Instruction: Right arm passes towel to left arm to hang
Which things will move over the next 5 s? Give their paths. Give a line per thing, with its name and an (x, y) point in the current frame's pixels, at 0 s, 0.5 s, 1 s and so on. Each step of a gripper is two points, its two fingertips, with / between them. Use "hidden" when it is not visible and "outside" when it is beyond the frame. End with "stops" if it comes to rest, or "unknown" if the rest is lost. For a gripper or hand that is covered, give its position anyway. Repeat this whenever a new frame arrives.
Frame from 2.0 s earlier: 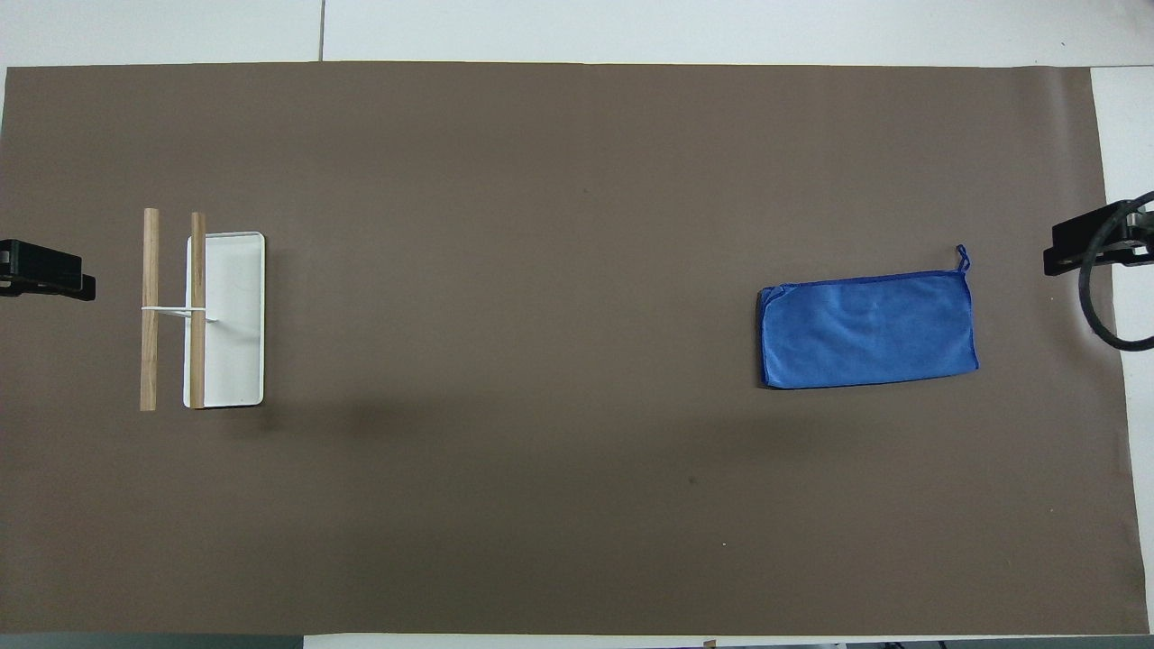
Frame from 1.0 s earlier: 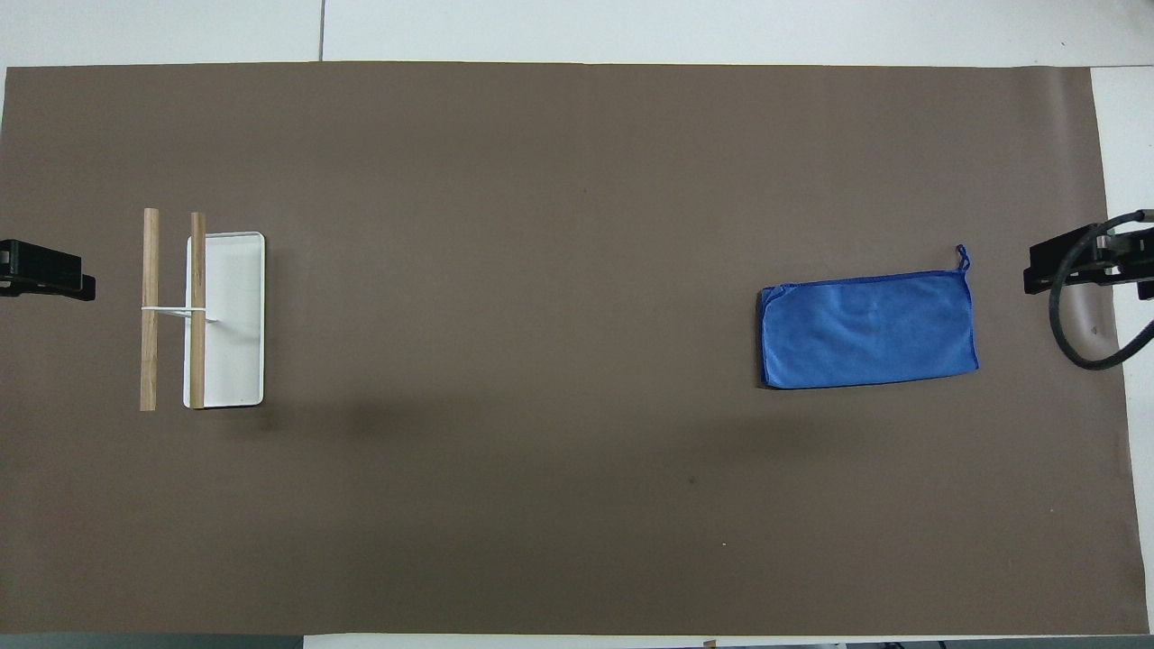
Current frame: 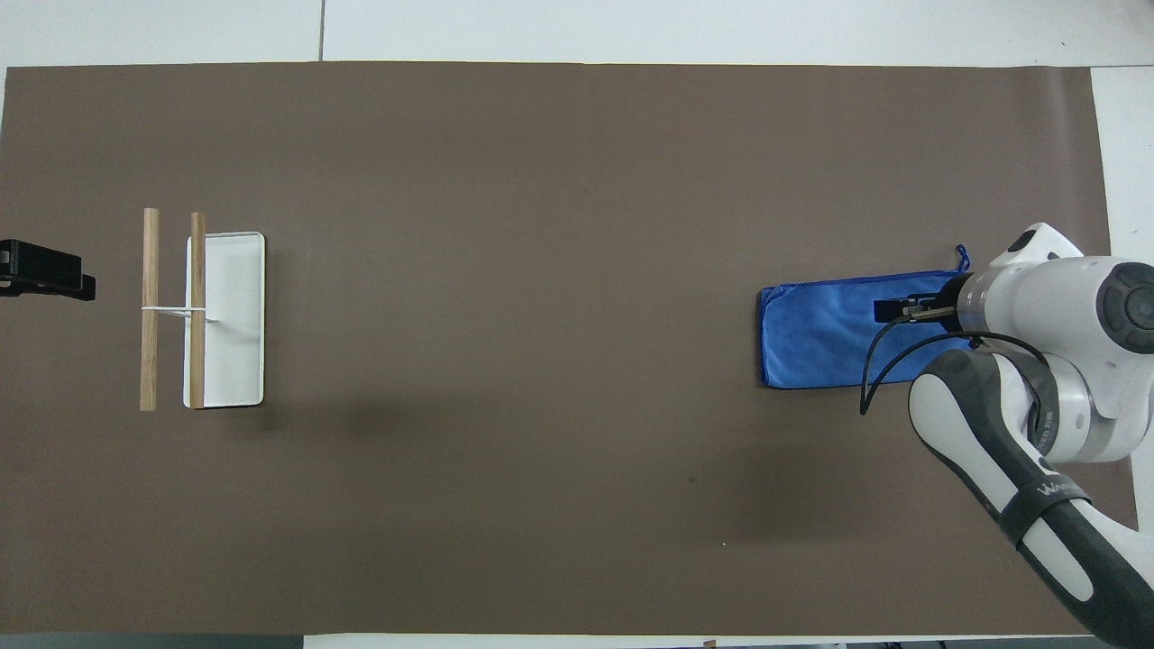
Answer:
blue towel: (869, 330) (869, 330) (869, 330) (867, 332) (873, 317) (772, 293) (568, 260) (454, 267) (419, 284) (409, 287) (405, 289)
robot's left gripper: (84, 289)/outside (84, 289)/outside (84, 289)/outside (84, 289)/outside (84, 289)/outside (85, 290)/outside (145, 299)/(64, 321) (243, 297)/(189, 370) (287, 301)/(266, 394) (352, 329)/(344, 420) (369, 320)/(374, 410)
robot's right gripper: (946, 302)/(880, 309) (946, 327)/(883, 332) (928, 332)/(880, 337) (904, 332)/(895, 333) (908, 312)/(897, 312) (791, 294)/(781, 290) (564, 251)/(555, 243) (442, 265)/(435, 255) (402, 280)/(394, 270) (400, 281)/(393, 272) (395, 286)/(387, 277)

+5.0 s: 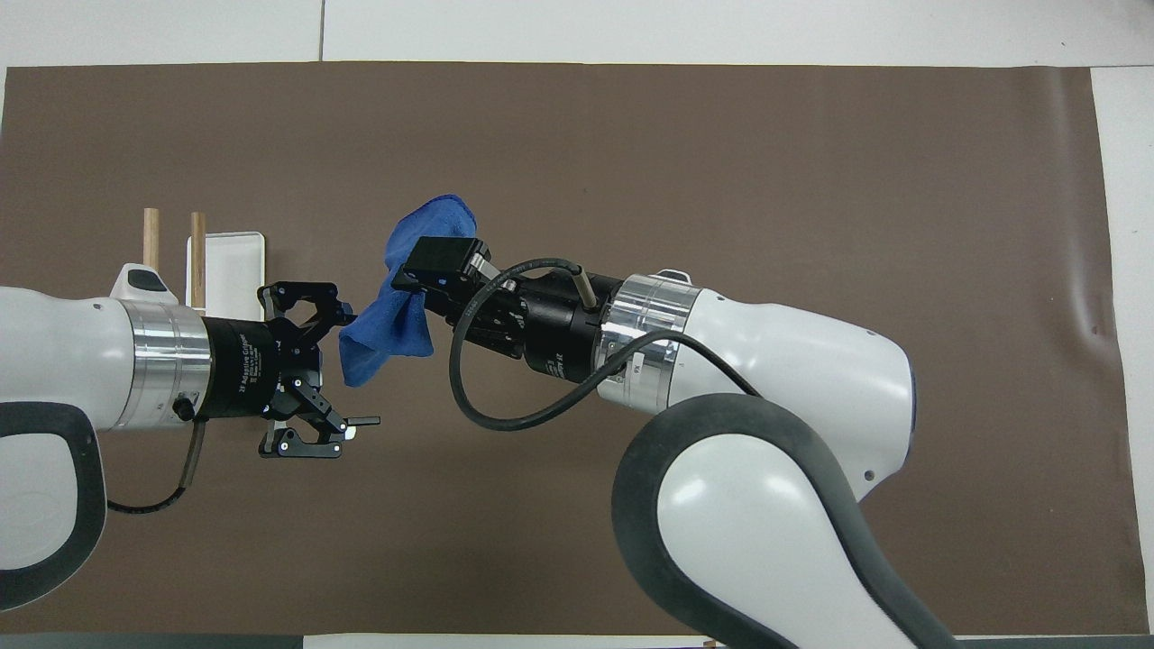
blue towel: (406, 288) (393, 296) (395, 292) (387, 297) (367, 309) (337, 319) (302, 334) (252, 339) (160, 323) (156, 311) (155, 303)
robot's left gripper: (369, 322)/(374, 412) (363, 305)/(375, 388) (359, 333)/(360, 337) (351, 324)/(352, 326) (325, 304)/(325, 306) (261, 286)/(261, 288) (250, 296)/(249, 298) (165, 308)/(165, 310) (79, 303)/(79, 305) (46, 283)/(46, 284) (28, 263)/(28, 265)
robot's right gripper: (396, 284)/(389, 275) (382, 296)/(374, 287) (382, 296)/(374, 287) (383, 294)/(375, 285) (429, 289)/(389, 241) (584, 197)/(530, 164) (763, 174)/(708, 153) (939, 221)/(867, 221) (1086, 287)/(988, 274) outside/(1118, 295) outside/(1092, 297)

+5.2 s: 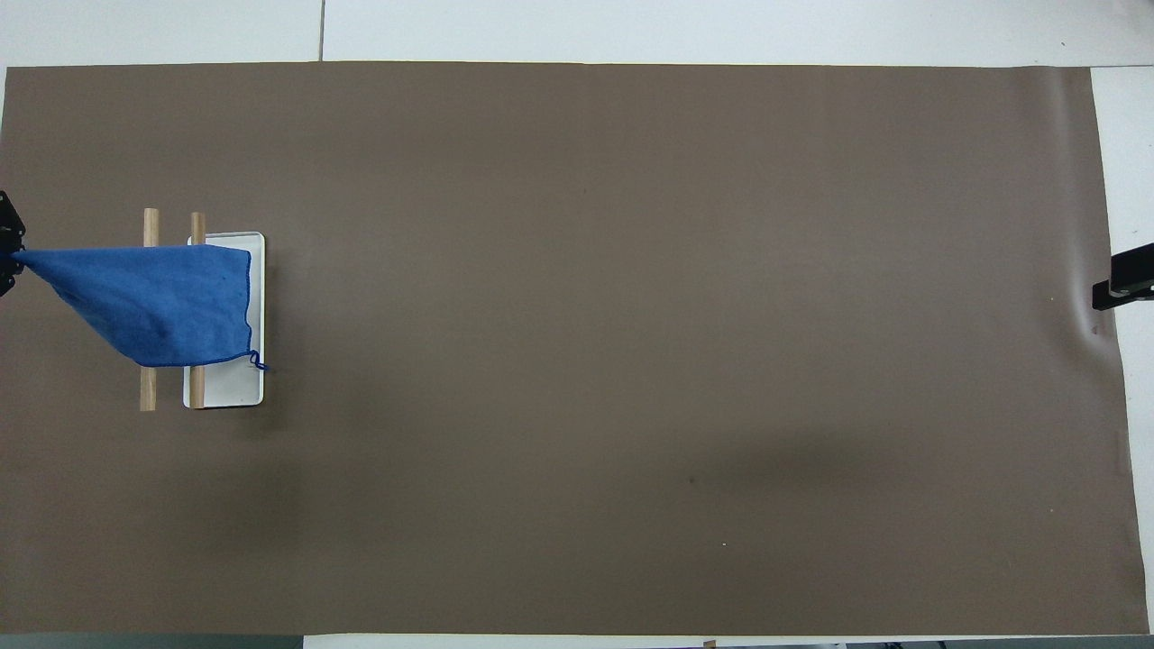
blue towel: (155, 301) (169, 305) (191, 310) stops
robot's left gripper: (30, 257)/(30, 259) (27, 246)/(20, 278) (27, 218)/outside (137, 207)/(68, 251) (178, 241)/(95, 269) (151, 251)/(58, 277) (151, 277)/(58, 296) (147, 295)/(52, 311) (127, 291)/(29, 304) stops
robot's right gripper: outside/(1102, 299) outside/(1076, 290) outside/(1048, 289) (1151, 293)/(1039, 290) (1151, 286)/(1039, 283) (1149, 286)/(1037, 283) (1147, 286)/(1035, 283) (1147, 288)/(1036, 284) (1149, 288)/(1038, 284) stops

